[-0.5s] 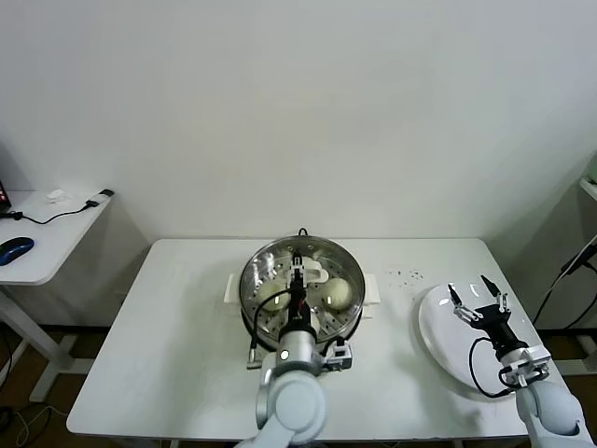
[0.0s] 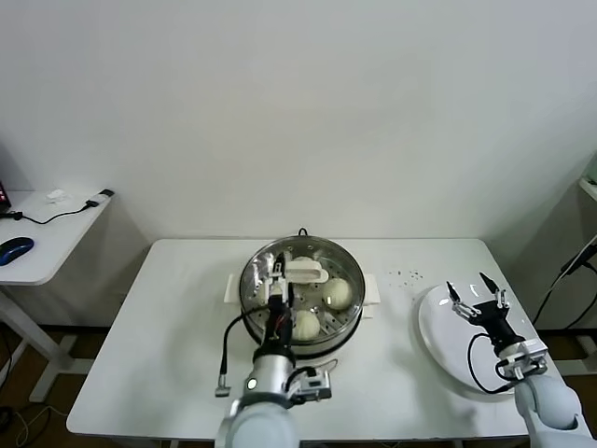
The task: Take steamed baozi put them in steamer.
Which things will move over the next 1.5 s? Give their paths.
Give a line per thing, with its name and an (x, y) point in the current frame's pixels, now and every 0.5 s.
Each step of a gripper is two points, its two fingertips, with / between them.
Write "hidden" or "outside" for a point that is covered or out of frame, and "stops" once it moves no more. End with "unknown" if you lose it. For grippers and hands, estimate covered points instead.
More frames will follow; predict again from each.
robot's left gripper: (284, 252)/(293, 281) (220, 247)/(251, 270) (147, 272)/(193, 279) (130, 289)/(176, 289)
robot's right gripper: (478, 275)/(445, 284) (464, 270)/(430, 279) (454, 268)/(420, 277) (454, 271)/(420, 280)

